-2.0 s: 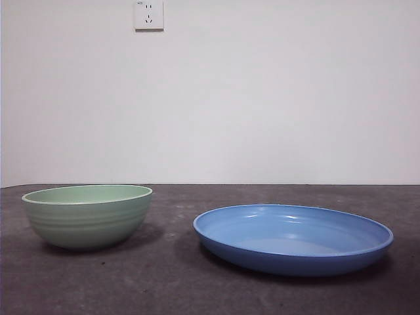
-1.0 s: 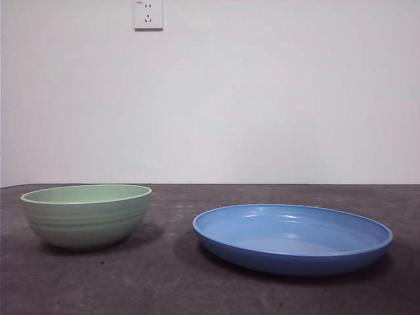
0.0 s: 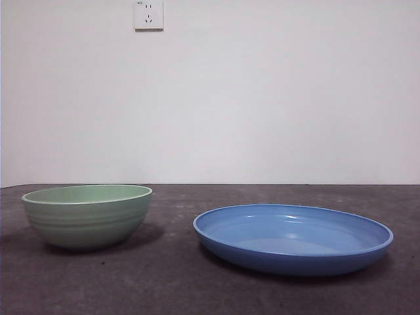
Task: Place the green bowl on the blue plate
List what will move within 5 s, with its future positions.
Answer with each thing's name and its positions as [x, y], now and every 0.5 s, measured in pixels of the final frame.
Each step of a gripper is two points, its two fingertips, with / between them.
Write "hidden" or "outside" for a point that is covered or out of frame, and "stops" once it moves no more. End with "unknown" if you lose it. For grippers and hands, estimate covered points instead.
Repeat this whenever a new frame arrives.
green bowl: [87, 217] [87, 217] [87, 217] [87, 217] [87, 217] [87, 217] [87, 217] [87, 217] [87, 217] [79, 217] [109, 178]
left gripper: outside outside outside outside [33, 16]/[0, 35] [47, 51]/[0, 68] [69, 122]/[3, 137] [70, 190]/[1, 202] [50, 215]/[8, 222] [38, 215]/[23, 217] [68, 171]/[61, 173]

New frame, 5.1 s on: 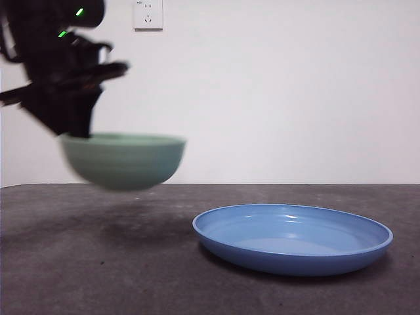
green bowl: [123, 161] [204, 161] [273, 194] [291, 216] stops
left gripper: [81, 154]/[74, 156] [163, 154]/[156, 156] [225, 185]/[219, 187] [242, 202]/[231, 204] [256, 164]/[219, 174] [261, 83]/[203, 106] outside outside outside outside outside

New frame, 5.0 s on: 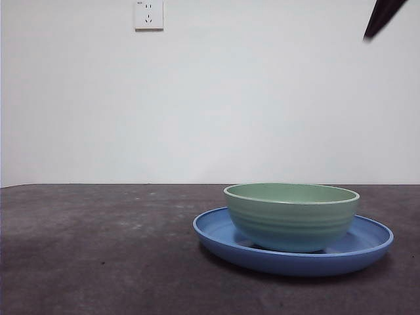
green bowl: [291, 217] [291, 217] [291, 217] [290, 217] [286, 200] [225, 173] [184, 195] [183, 218] stops
blue plate: [293, 240] [293, 240] [293, 240] [292, 240] [287, 221] [222, 194] [180, 217] [180, 241] stops
right gripper: [366, 39]/[419, 66] [360, 141]/[410, 170] [355, 197]/[383, 213] [351, 222]/[363, 229] [345, 213]/[351, 217] [287, 189]/[293, 192] [250, 205]/[260, 209] [263, 165]/[292, 179] [280, 94]/[327, 119] outside outside

